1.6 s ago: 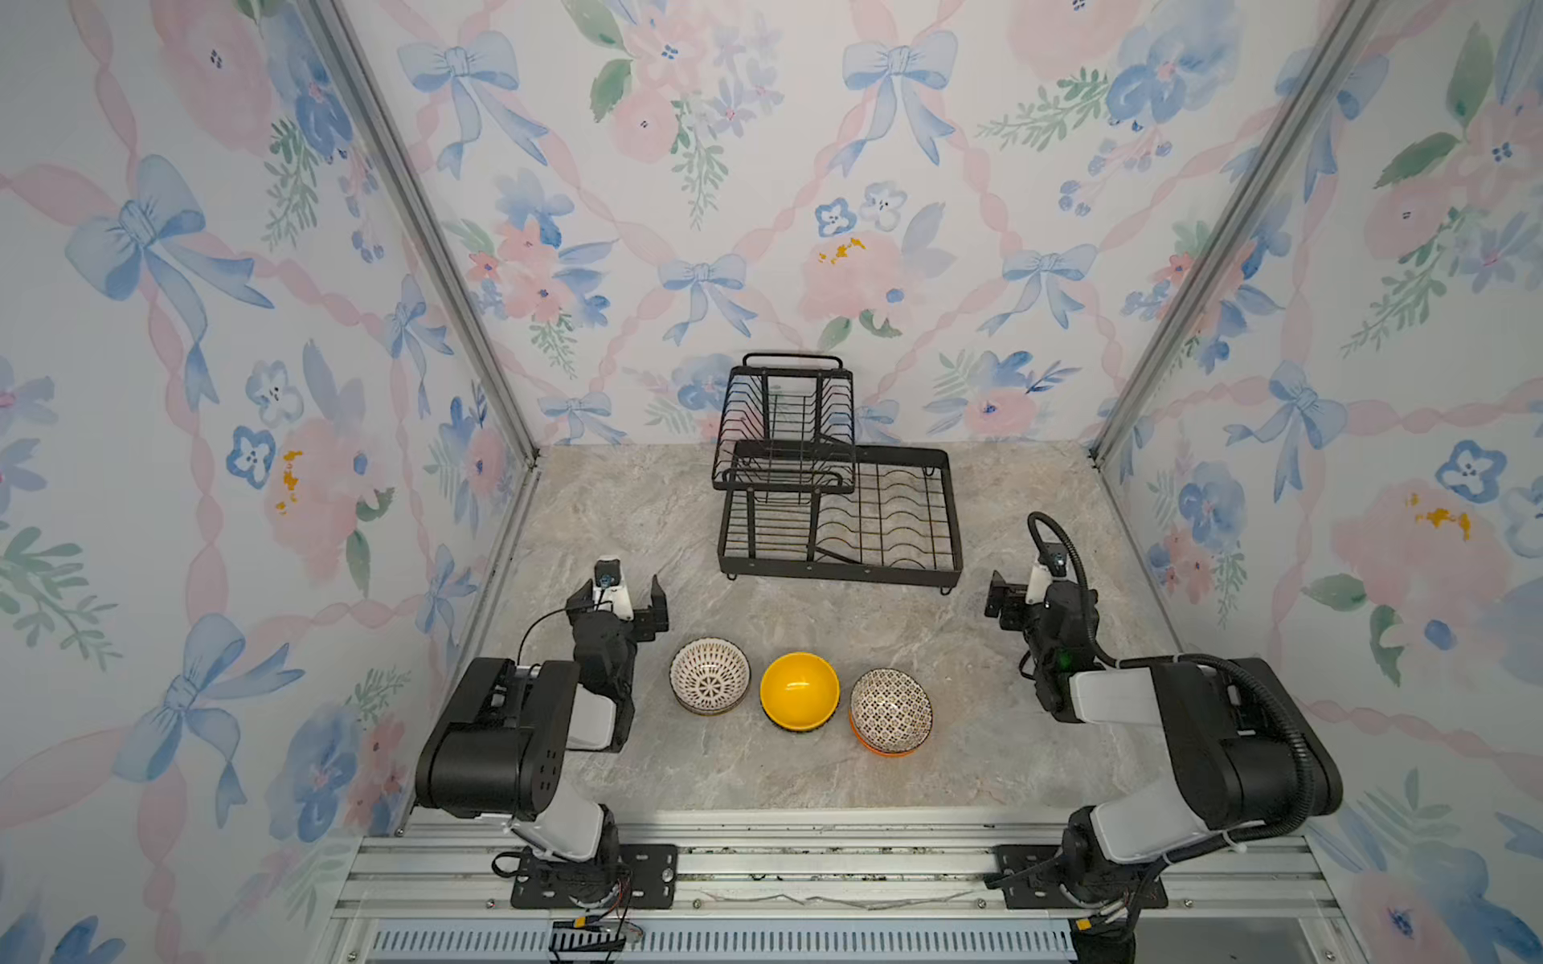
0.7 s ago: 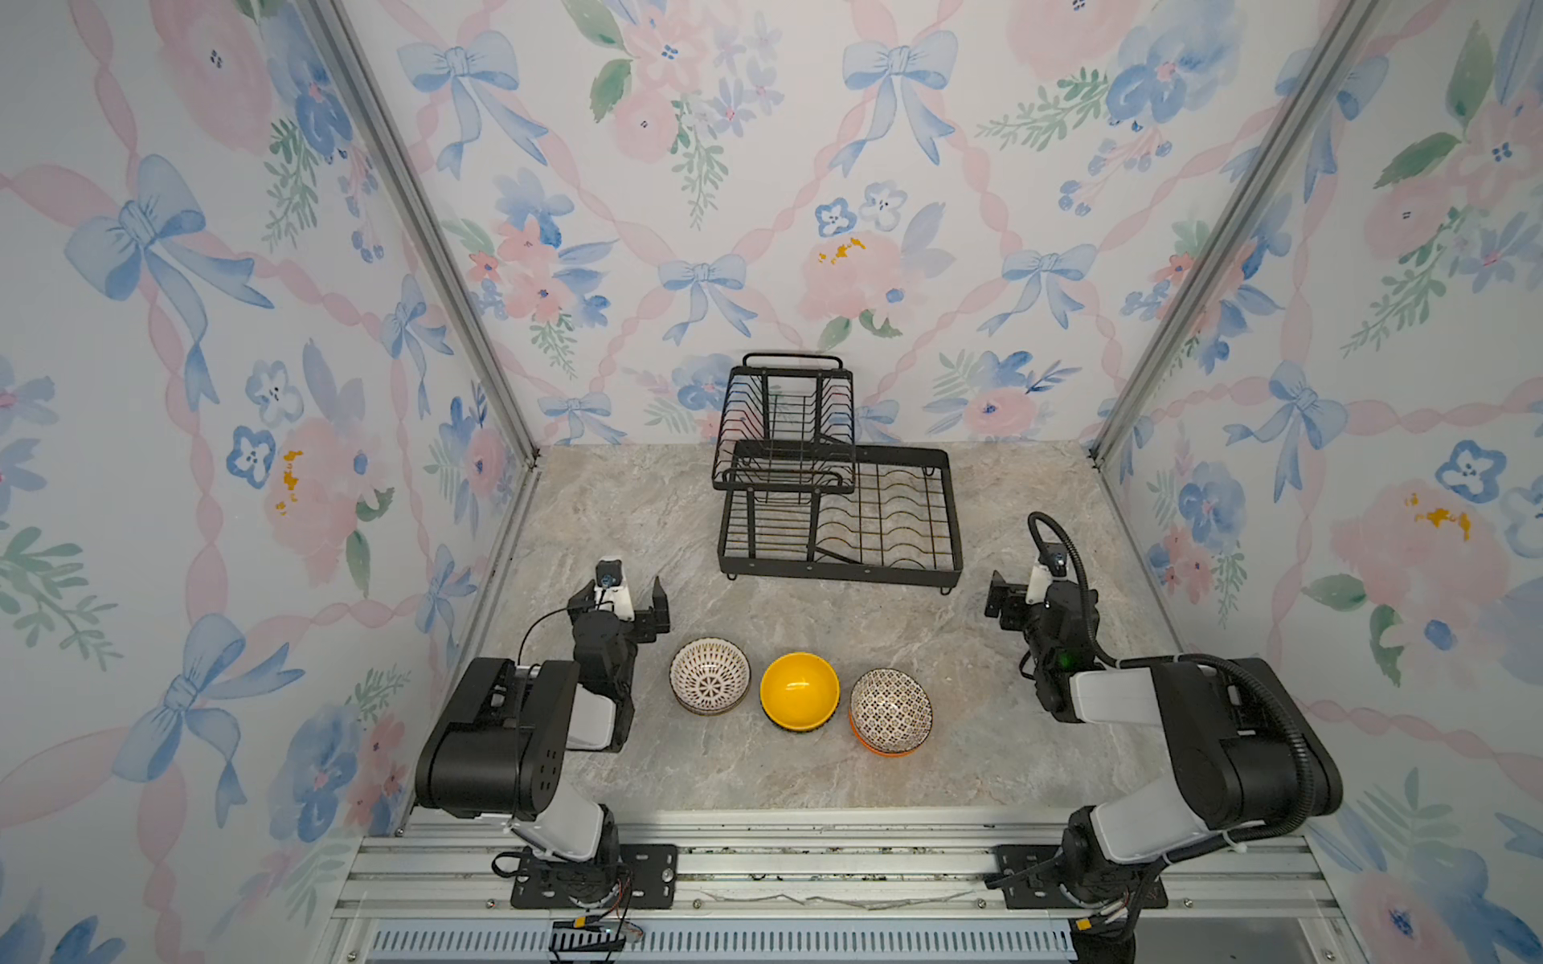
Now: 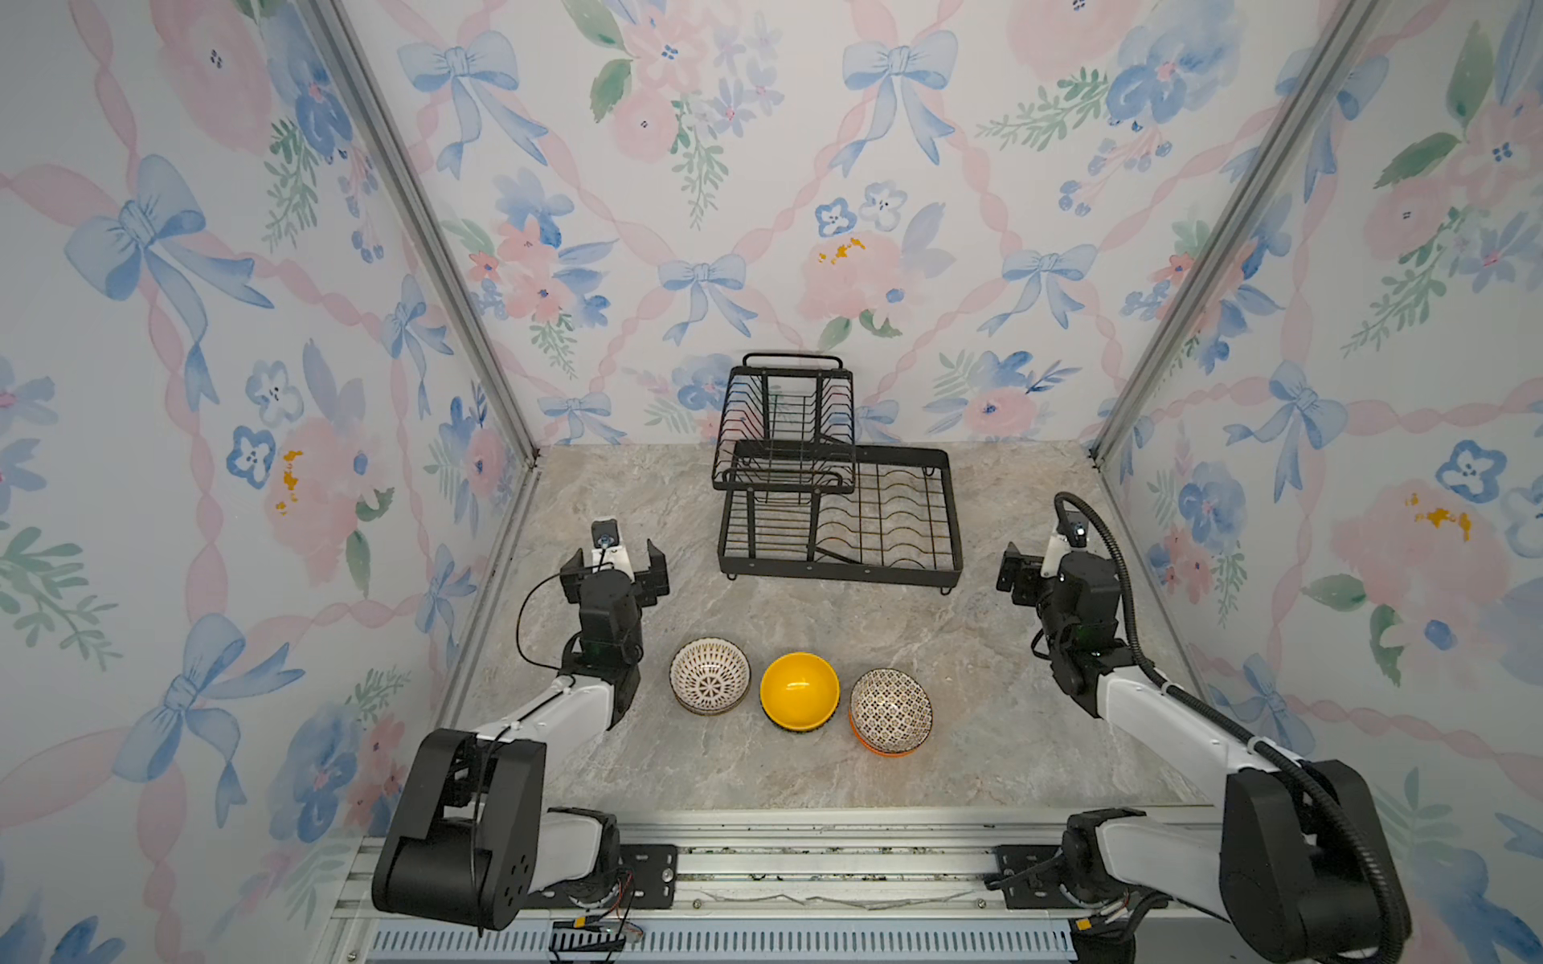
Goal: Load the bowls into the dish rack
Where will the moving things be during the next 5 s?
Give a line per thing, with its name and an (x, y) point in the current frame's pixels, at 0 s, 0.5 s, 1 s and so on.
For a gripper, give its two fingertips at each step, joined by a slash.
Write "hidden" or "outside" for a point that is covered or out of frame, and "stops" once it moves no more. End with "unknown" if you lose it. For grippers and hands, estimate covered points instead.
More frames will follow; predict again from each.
robot's left gripper: (586, 552)/(650, 544) (611, 569)/(675, 560) (636, 629)/(698, 618) (664, 675)/(707, 667) (668, 678)/(696, 672) (678, 679)/(687, 678) stops
robot's right gripper: (1010, 547)/(1075, 554) (992, 553)/(1059, 554) (963, 583)/(1026, 578) (961, 586)/(1023, 581) stops

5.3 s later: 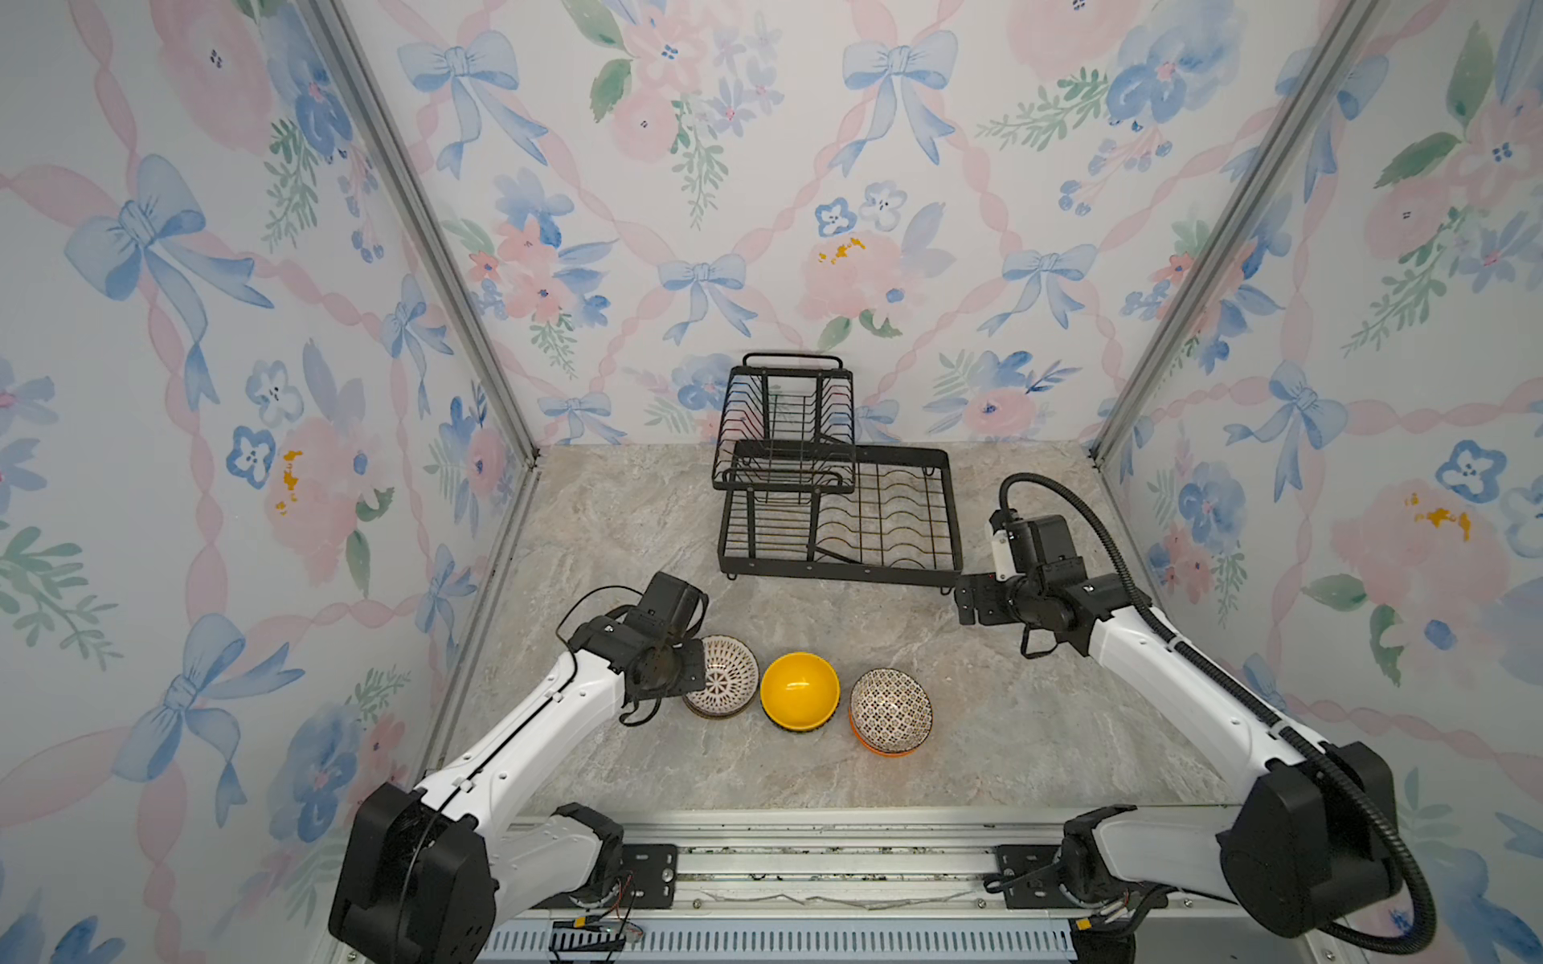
white patterned bowl: (718, 675) (723, 636) (786, 612) (826, 594) (844, 587) (854, 586) (863, 583) (868, 586) (880, 586) (885, 563) (885, 537)
robot's left gripper: (682, 677)/(684, 677) (685, 636)/(688, 635) (748, 605)/(750, 605) (790, 585)/(793, 585) (813, 574)/(815, 575) (820, 573)/(822, 574) (824, 570)/(831, 572) (782, 557)/(841, 577) (742, 560)/(801, 573) (726, 558)/(785, 570) (721, 564)/(780, 577)
robot's right gripper: (956, 596)/(1017, 590) (954, 593)/(1015, 587) (917, 589)/(974, 574) (874, 597)/(928, 582) (866, 592)/(898, 589) (880, 583)/(885, 582) (889, 577)/(894, 577) (894, 577)/(899, 575) (907, 562)/(911, 559) (909, 540)/(912, 537) (889, 518)/(891, 515)

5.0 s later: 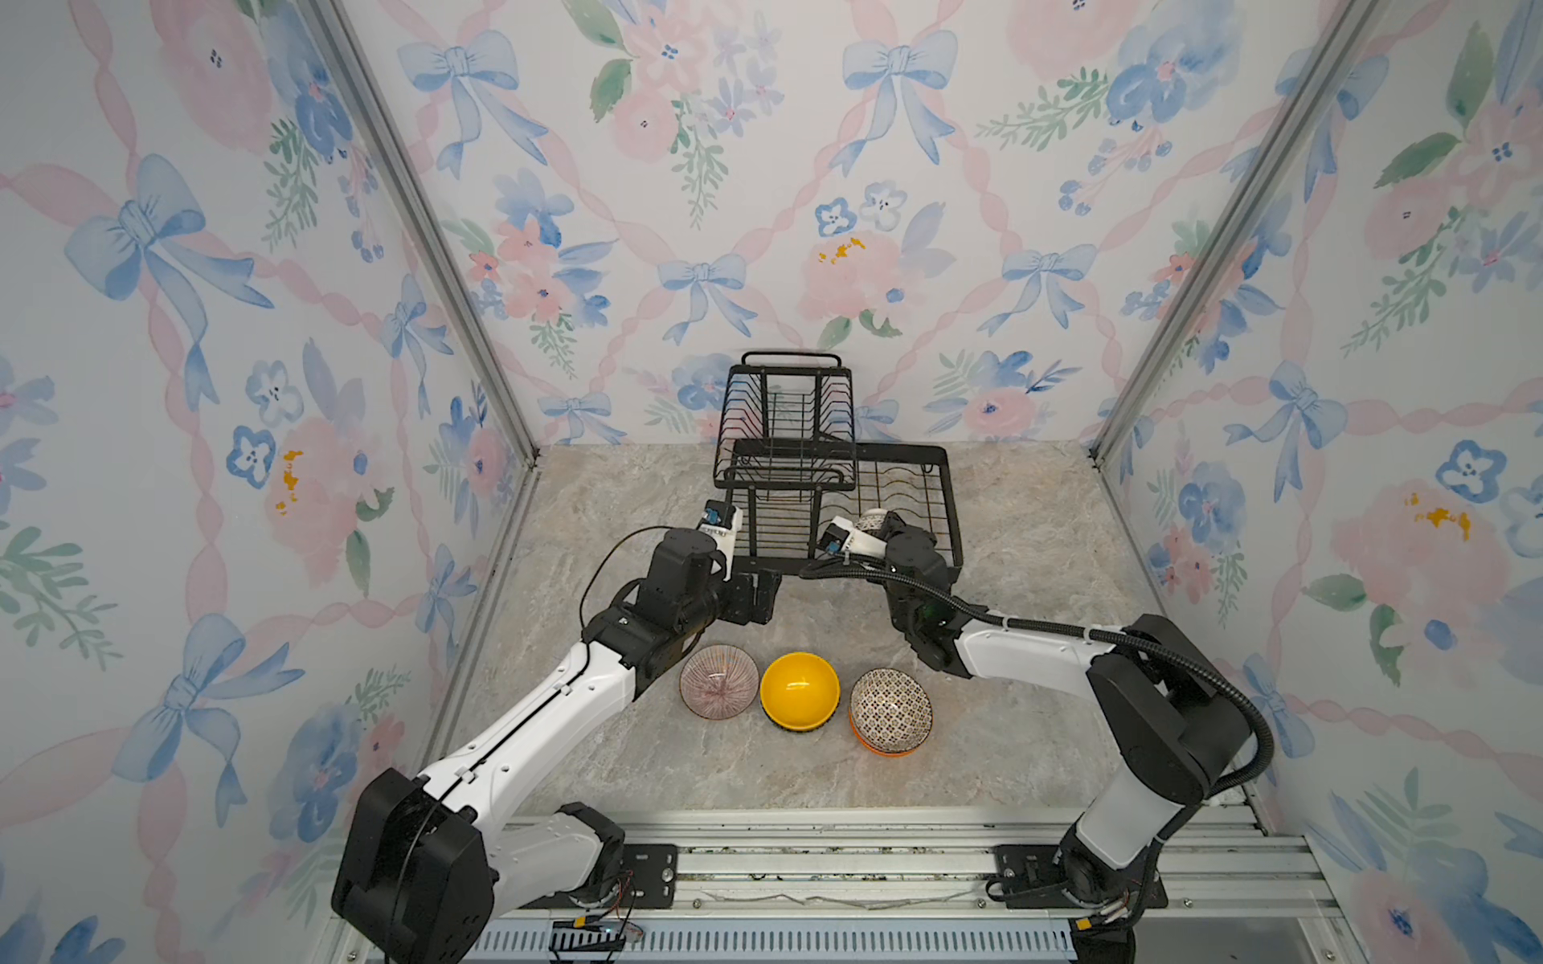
white patterned bowl: (885, 537) (887, 518) (897, 499) (892, 489) (892, 477) (897, 468) (885, 464) (866, 460) (849, 460) stops
robot's right gripper: (889, 518)/(891, 515) (896, 503)/(897, 499) (907, 485)/(909, 481) (891, 472)/(893, 468) (898, 463)/(899, 459) (911, 451)/(912, 448) (895, 448)/(897, 445) (874, 445)/(875, 442) (863, 444)/(864, 442) stops

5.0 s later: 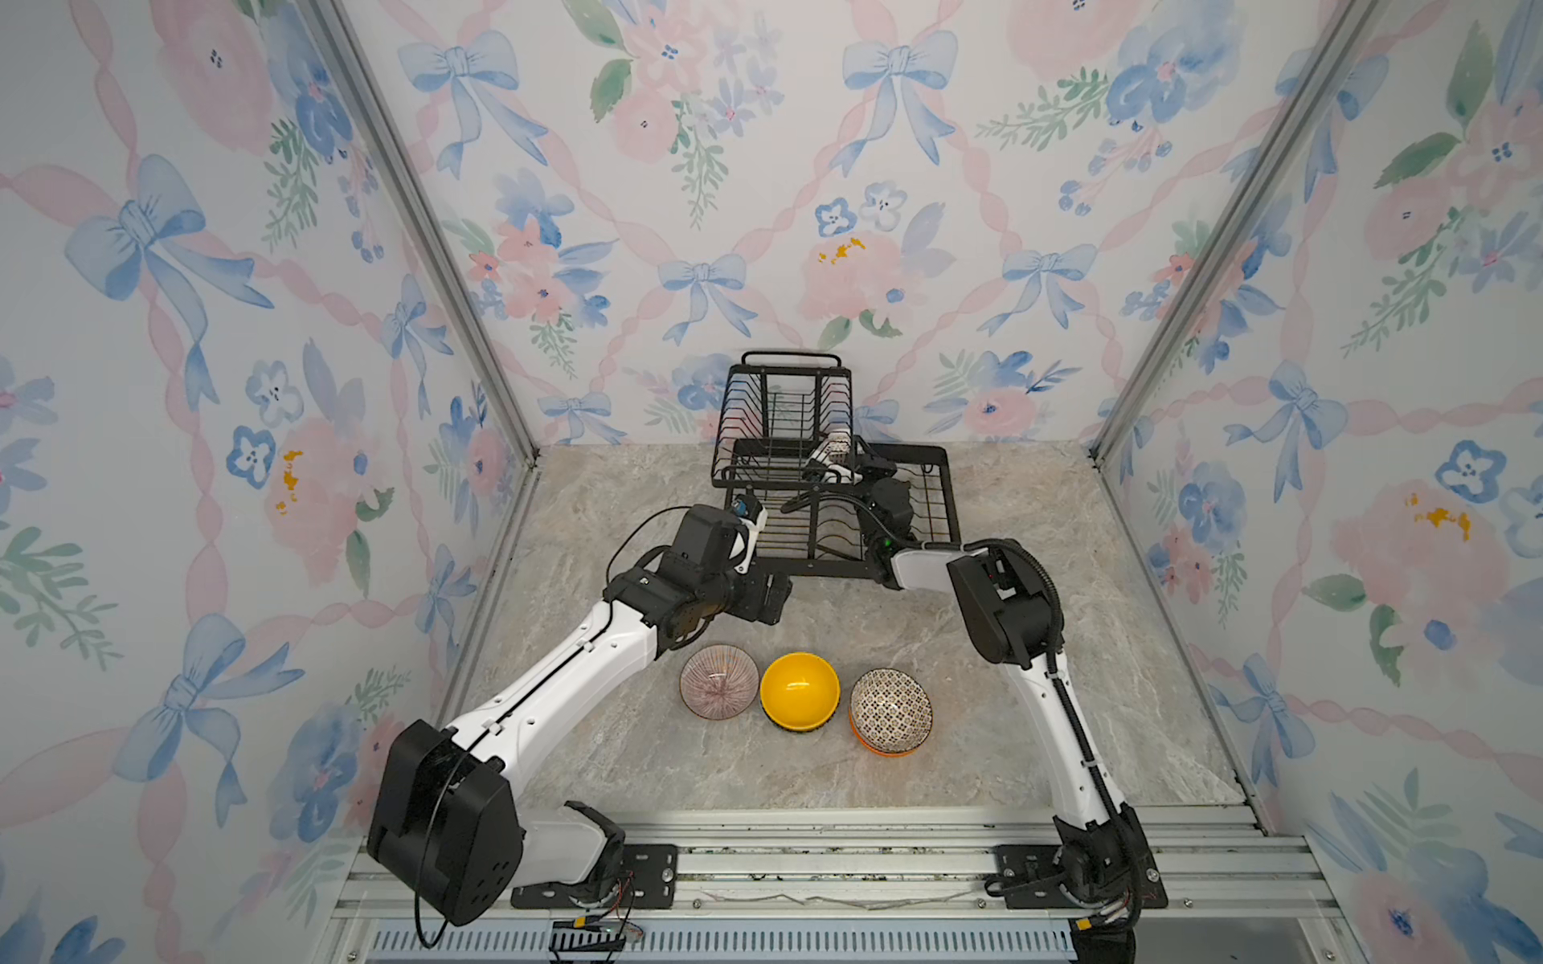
robot's left gripper: (733, 571)/(790, 589) (733, 571)/(790, 590) (733, 571)/(790, 590) (733, 572)/(790, 590) (733, 572)/(790, 591) (731, 579)/(788, 597) (731, 578)/(787, 596) (728, 576)/(785, 594) (727, 575)/(785, 594) (725, 601)/(782, 620) (742, 635)/(793, 657)
robot's right gripper: (852, 440)/(854, 437) (850, 443)/(852, 440) (846, 449)/(847, 446) (846, 449)/(848, 447) (847, 453)/(852, 445) (853, 465)/(863, 447) (875, 471)/(896, 435) (901, 464)/(923, 429) (927, 470)/(957, 436) (946, 484)/(1005, 454) (920, 571)/(980, 556)

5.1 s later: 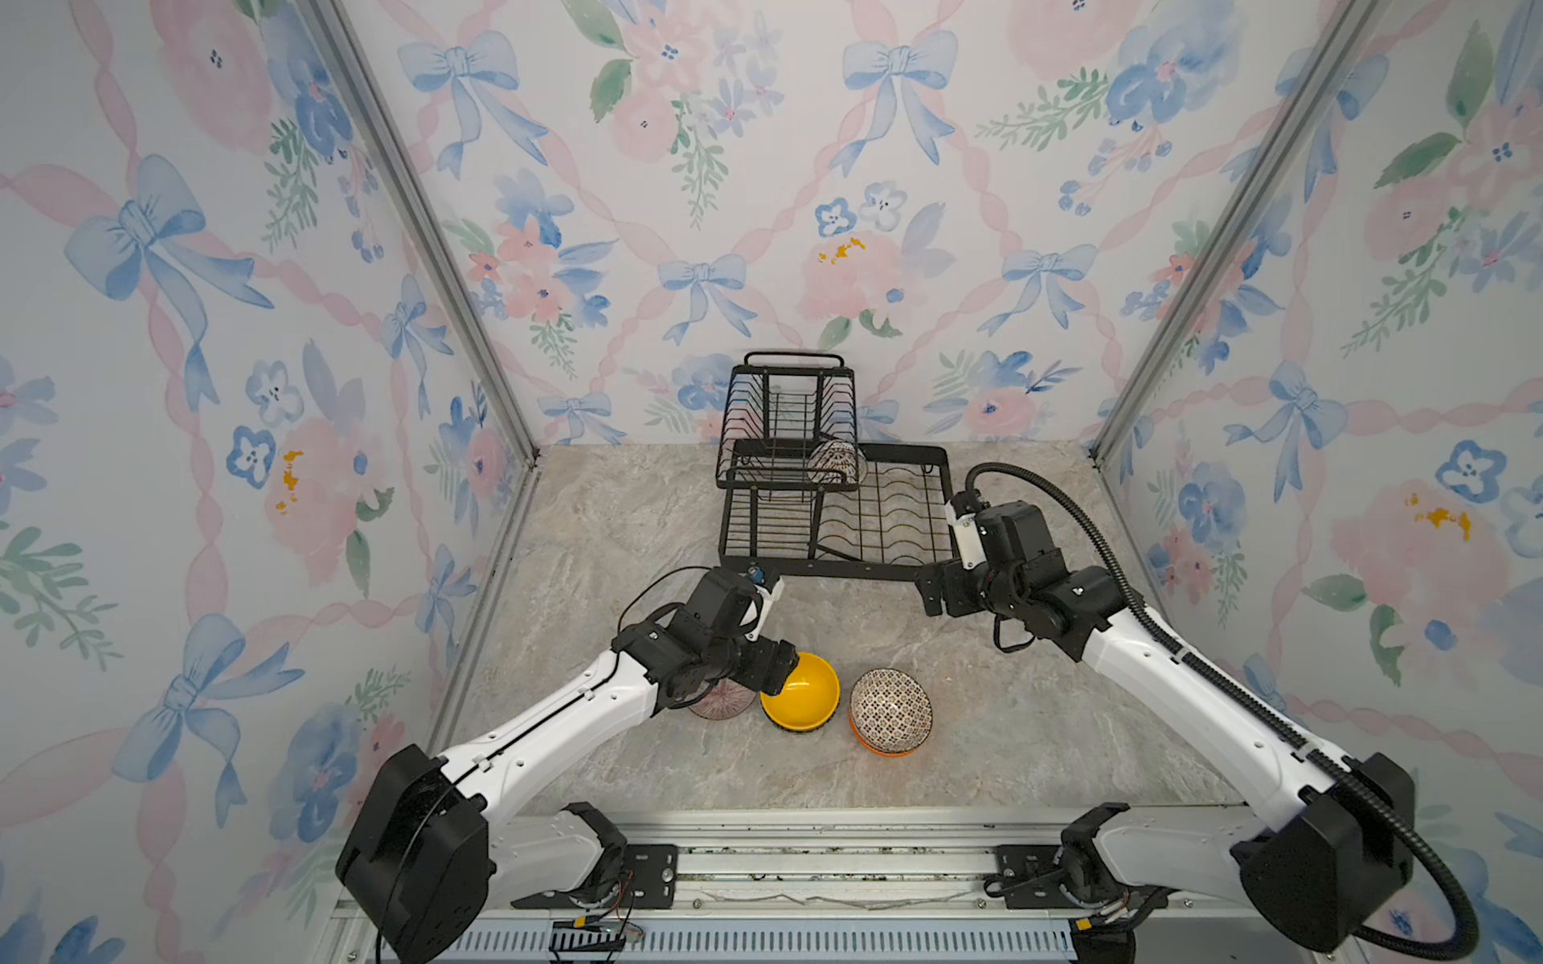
yellow bowl: (801, 689) (801, 689) (801, 686) (802, 683) (803, 682) (803, 682) (803, 682) (805, 682) (805, 682) (815, 648) (832, 588)
robot's left gripper: (749, 641)/(796, 663) (758, 662)/(787, 676) (768, 663)/(783, 670) (773, 663)/(778, 666) (766, 650)/(787, 660) (765, 656)/(785, 666) (767, 659)/(783, 667) (774, 666)/(777, 667) (773, 667)/(776, 668) (787, 629)/(789, 630) (798, 567)/(800, 568)

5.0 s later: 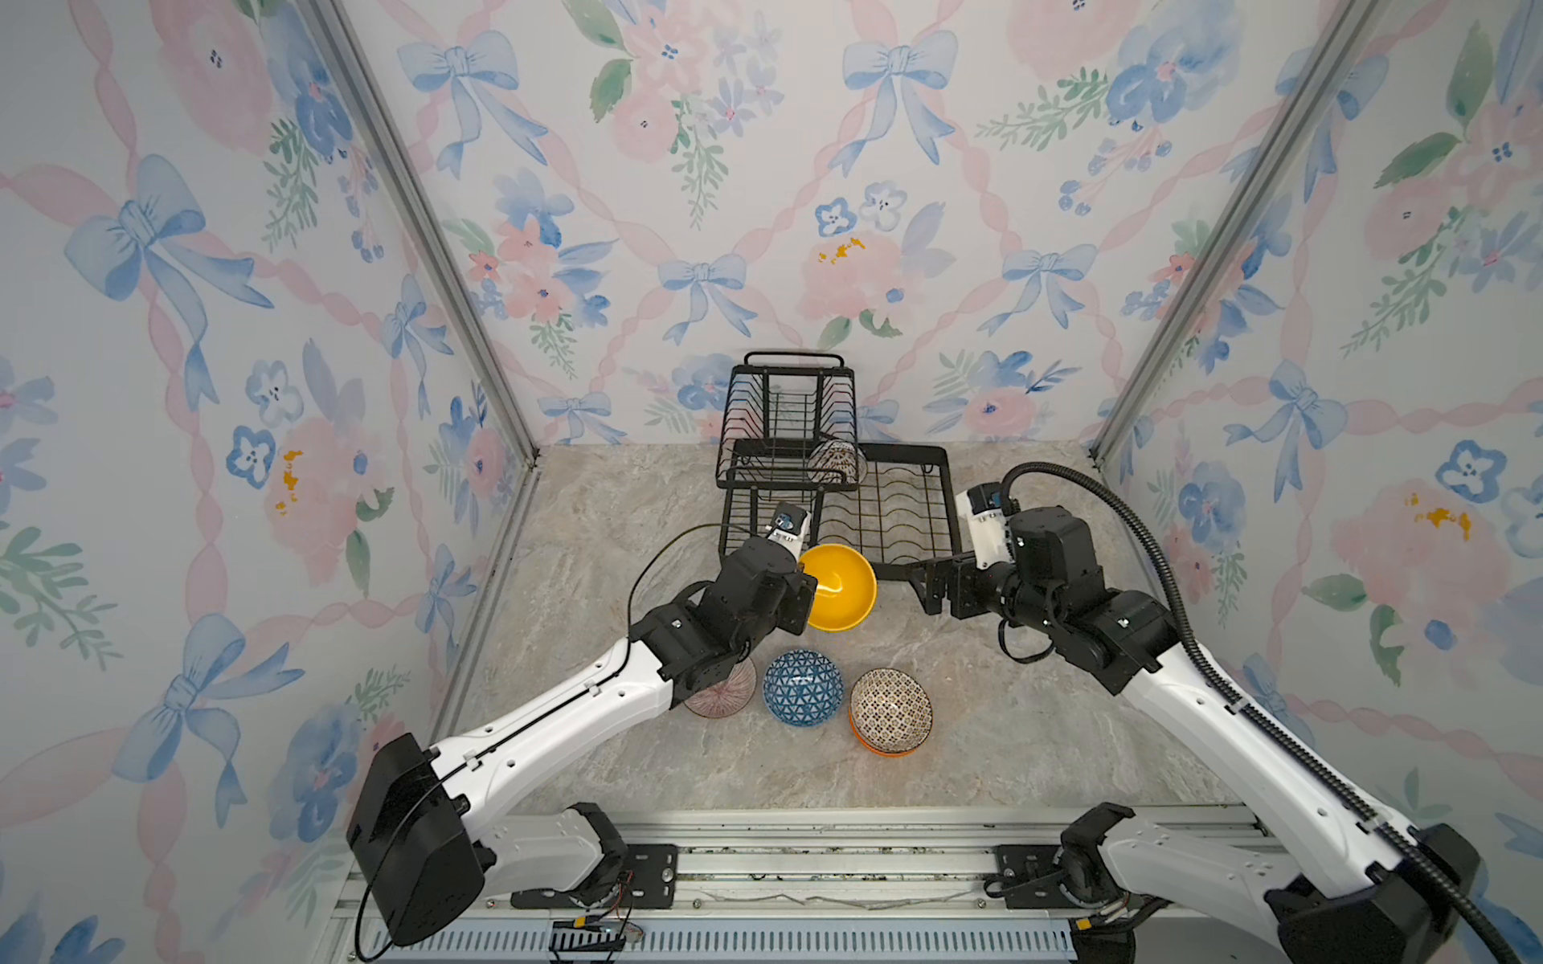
yellow bowl: (832, 588) (834, 574) (851, 581) (856, 581) (866, 583) (882, 577) (899, 551) (915, 514) (913, 483) (908, 465) (902, 467)
robot's left gripper: (798, 567)/(800, 568) (798, 556)/(800, 557) (814, 562)/(817, 562) (822, 562)/(824, 563) (838, 558)/(841, 559) (809, 553)/(856, 573) (764, 559)/(824, 582) (747, 571)/(806, 591) stops
robot's right gripper: (905, 570)/(962, 558) (878, 574)/(935, 562) (878, 566)/(937, 554) (873, 569)/(910, 563) (893, 572)/(897, 572) (896, 570)/(900, 569) (945, 530)/(949, 529) (949, 496)/(953, 494) (935, 449)/(938, 447) (933, 439)/(936, 437) (921, 436)/(924, 434)

